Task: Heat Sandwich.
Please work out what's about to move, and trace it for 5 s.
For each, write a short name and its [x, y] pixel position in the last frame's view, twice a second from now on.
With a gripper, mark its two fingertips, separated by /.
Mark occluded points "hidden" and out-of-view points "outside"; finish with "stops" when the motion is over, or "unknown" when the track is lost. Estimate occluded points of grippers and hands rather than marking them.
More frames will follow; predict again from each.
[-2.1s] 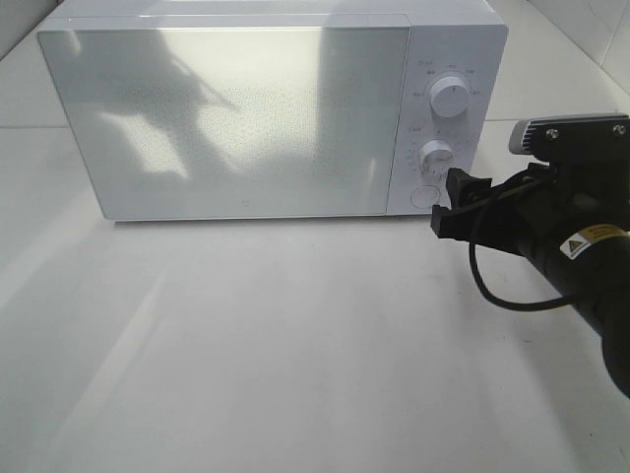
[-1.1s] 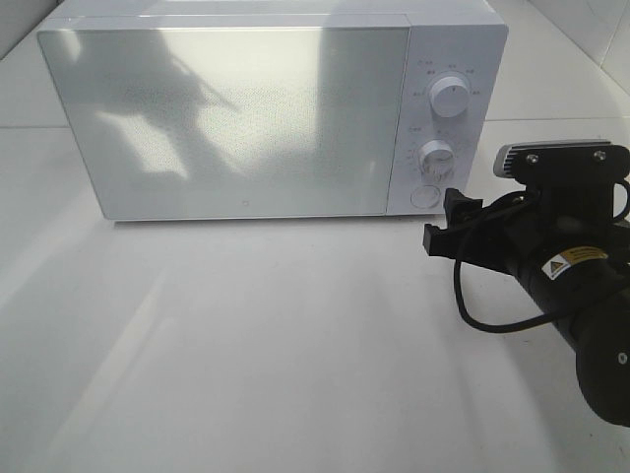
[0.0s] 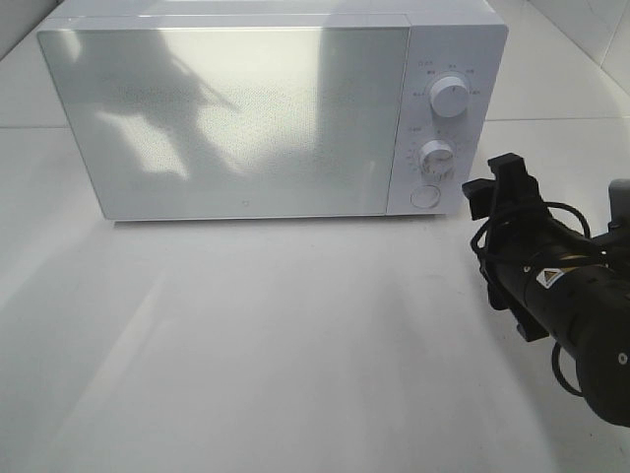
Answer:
white microwave door: [234, 122] [234, 122] [234, 122] [234, 122] [234, 122] [234, 122] [232, 131] [220, 148] [170, 196] [151, 212] [146, 215]
right gripper: [467, 184]/[470, 191] [465, 192]/[467, 199] [464, 199]/[465, 206] [457, 204]/[458, 211] [432, 201]/[433, 207] [423, 193]/[424, 200] [422, 192]/[423, 199] [420, 191]/[421, 198] [420, 191]/[421, 198] [419, 191]/[420, 198] [425, 191]/[426, 198]

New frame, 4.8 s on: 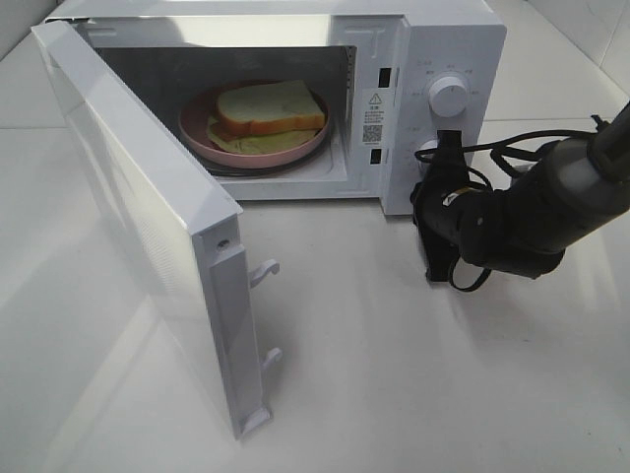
right gripper: [419, 191]/[420, 198] [434, 191]/[435, 198] [447, 196]/[448, 203] [451, 219]/[453, 226] [443, 243]/[447, 250] [439, 245]/[444, 256] [443, 243]/[449, 256] [453, 246]/[458, 256] [464, 248]/[467, 256] [469, 269]/[471, 277] [452, 251]/[455, 259]

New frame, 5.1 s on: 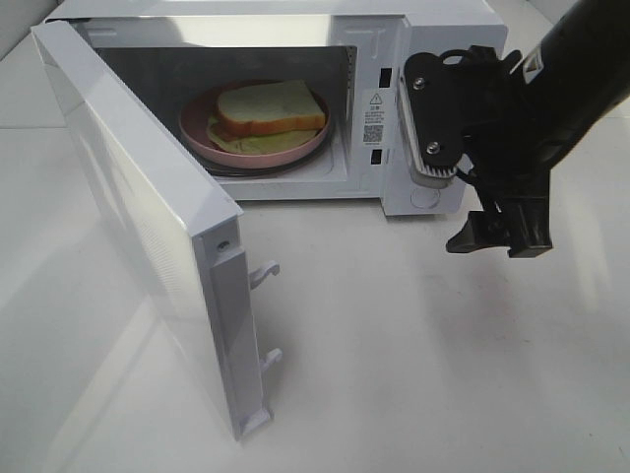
pink plate with sandwich: [255, 124] [255, 124] [255, 124] [255, 124] [255, 124] [255, 124] [257, 122] [259, 119] [255, 129] [252, 146] [258, 153]
right gripper: [447, 244]/[450, 252] [385, 211]/[387, 228] [323, 177]/[324, 204] [305, 165]/[305, 196] [286, 153]/[287, 188] [272, 146]/[272, 182] [272, 157]/[272, 169] [273, 158]/[273, 167] [277, 162]/[279, 171] [290, 167]/[293, 176] [305, 172]/[309, 181]

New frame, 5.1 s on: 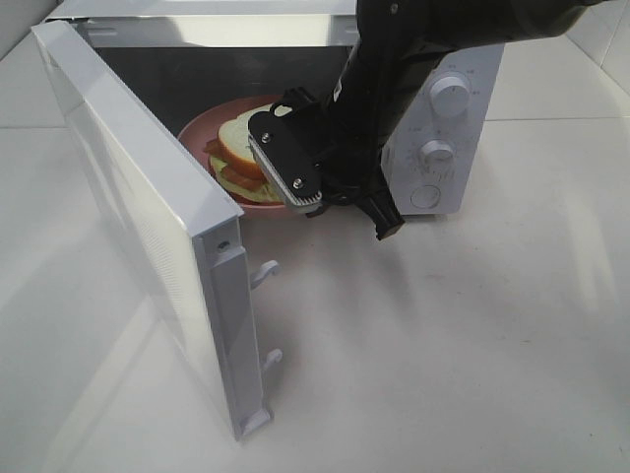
pink plate with sandwich: [259, 155] [273, 166] [296, 179] [354, 209] [425, 254] [510, 275] [596, 279] [628, 272] [628, 257] [628, 240] [628, 240]
right gripper: [308, 173]/[312, 182] [327, 182]/[331, 191] [355, 196]/[359, 205] [422, 230]/[427, 239] [504, 283]/[509, 292] [574, 309]/[578, 318] [614, 317]/[615, 325] [628, 309]/[628, 317] [628, 291]/[628, 299] [628, 269]/[628, 277] [627, 266]/[628, 274]

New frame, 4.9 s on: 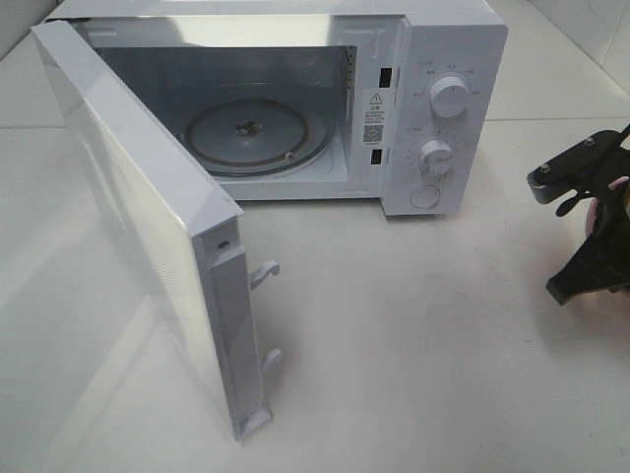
pink plate with sandwich: [628, 236] [628, 254] [628, 260] stops
right gripper: [628, 263]/[628, 271] [618, 277]/[622, 285] [607, 285]/[610, 294] [618, 269]/[597, 290] [628, 237]/[602, 260] [628, 222]/[606, 249] outside outside outside outside outside

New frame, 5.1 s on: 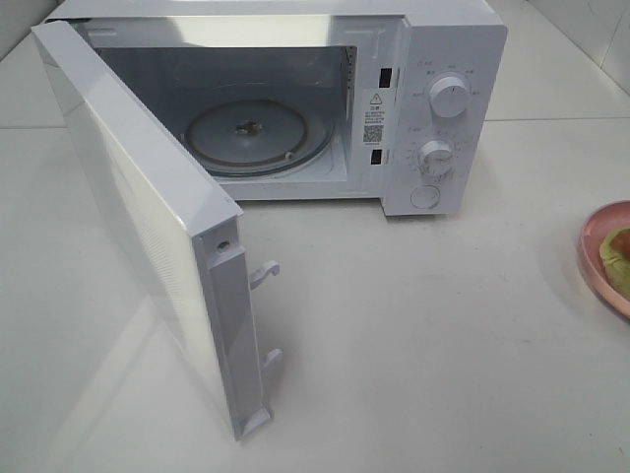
white microwave door: [146, 215] [146, 215] [146, 215] [146, 215] [146, 215] [146, 215] [146, 215] [146, 215] [150, 213] [204, 170] [228, 135]
left gripper: outside outside outside outside outside outside outside [1, 169]/[5, 179] [82, 175]/[86, 184] [176, 159]/[181, 166] [253, 132]/[258, 139]

